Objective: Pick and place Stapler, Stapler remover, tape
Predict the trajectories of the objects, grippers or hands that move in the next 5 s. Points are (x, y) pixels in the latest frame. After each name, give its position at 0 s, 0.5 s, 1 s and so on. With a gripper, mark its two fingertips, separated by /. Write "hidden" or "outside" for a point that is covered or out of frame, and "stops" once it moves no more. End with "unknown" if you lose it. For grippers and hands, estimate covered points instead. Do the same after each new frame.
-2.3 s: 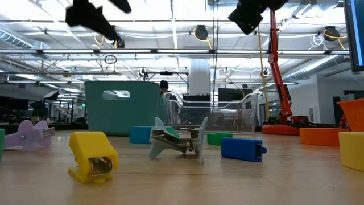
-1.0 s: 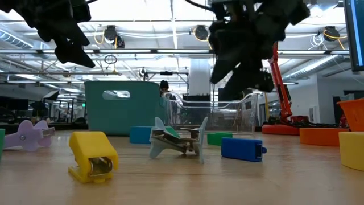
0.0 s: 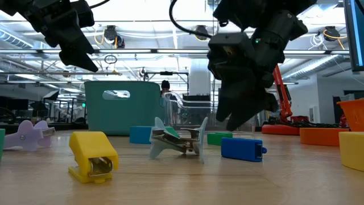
robot's right gripper: (213, 115)/(224, 125) (213, 106)/(224, 118) (209, 104)/(221, 117) (194, 79)/(212, 108) (172, 37)/(191, 78) (194, 28)/(219, 62) (211, 87)/(237, 102) (211, 109)/(236, 118) (209, 129)/(235, 135) (207, 138)/(233, 146) (206, 140)/(233, 146)

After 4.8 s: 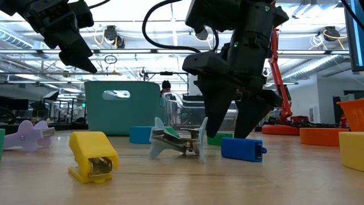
small green stapler: (220, 139) (220, 139) (220, 140) (223, 139) (225, 138) (226, 138) (222, 129) (219, 121) (174, 77) (158, 40) (152, 17)
robot's left gripper: (96, 72)/(92, 56) (96, 72)/(92, 56) (96, 72)/(92, 56) (96, 72)/(92, 56) (96, 72)/(92, 56) (96, 71)/(92, 56) (97, 71)/(92, 56) (107, 60)/(103, 41) (111, 54)/(110, 30) (133, 37)/(134, 5) (147, 28)/outside
robot's right gripper: (206, 139)/(233, 146) (210, 141)/(237, 147) (220, 144)/(240, 148) (225, 146)/(241, 149) (230, 144)/(237, 145) (230, 144)/(236, 145) (230, 136)/(235, 138) (213, 118)/(218, 121) (168, 71)/(173, 76) (149, 34)/(152, 39) (152, 14)/(154, 20)

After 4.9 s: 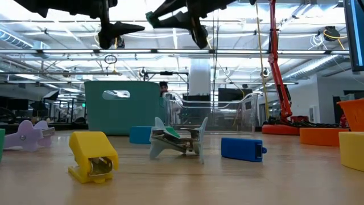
small green stapler: (152, 19) (150, 9) (149, 3) (148, 2) (148, 1) (148, 1) (148, 1) (148, 1) (148, 1) hidden hidden
robot's left gripper: (145, 28)/outside (152, 28)/outside (154, 25)/outside (155, 18)/outside (155, 14)/outside outside outside (154, 1)/outside (154, 2)/outside outside outside
robot's right gripper: (152, 16)/(154, 22) (150, 6)/(151, 12) outside/(149, 5) outside/(149, 3) outside/(148, 2) stops

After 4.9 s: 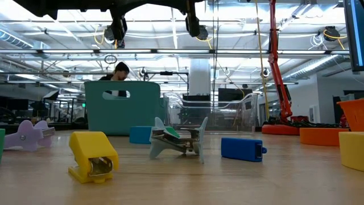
small green stapler: hidden hidden hidden (142, 40) (129, 69) hidden hidden hidden hidden hidden hidden
robot's left gripper: outside outside (155, 2)/outside (149, 47)/(150, 43) (133, 75)/(136, 72) (137, 89)/(140, 87) (139, 105)/(143, 104) (140, 115)/(143, 114) stops
robot's right gripper: outside/(148, 1) outside/(148, 2) outside/(152, 7) (196, 45)/(203, 58) (215, 34)/(221, 42) (235, 33)/(236, 44) (244, 34)/(245, 45) stops

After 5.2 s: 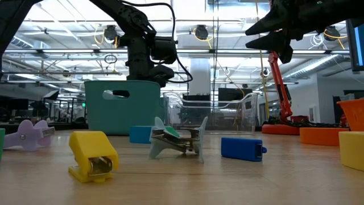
robot's left gripper: (139, 116)/(145, 114) (138, 116)/(146, 114) (139, 97)/(147, 93) (140, 45)/(144, 37) (145, 49)/(148, 39) (127, 50)/(128, 38) (107, 49)/(106, 37) (104, 42)/(100, 30) (85, 21)/(78, 8) (79, 22)/(72, 9) (80, 22)/(73, 10)
robot's right gripper: (244, 34)/(245, 46) (244, 34)/(245, 45) (245, 32)/(245, 45) (246, 31)/(246, 44) (251, 7)/(247, 23) outside/(244, 10) (237, 9)/(237, 30) (239, 45)/(248, 65) (234, 59)/(245, 76) (227, 62)/(239, 78) (223, 59)/(244, 84)

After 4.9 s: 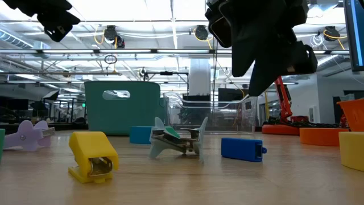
small dark blue stapler: (243, 149) (243, 149) (243, 149) (241, 149) (234, 150) stops
robot's left gripper: (79, 22)/(71, 9) (75, 24)/(66, 12) (66, 30)/(57, 19) (66, 30)/(56, 18) (66, 30)/(56, 18) (65, 32)/(55, 20) stops
robot's right gripper: (229, 65)/(246, 84) (176, 5)/(200, 53) (218, 45)/(244, 80) (227, 74)/(255, 104) (226, 106)/(257, 133) (226, 120)/(258, 141) (243, 140)/(274, 155) (231, 125)/(261, 141) (218, 112)/(250, 133) (223, 145)/(257, 160) (218, 145)/(251, 160)

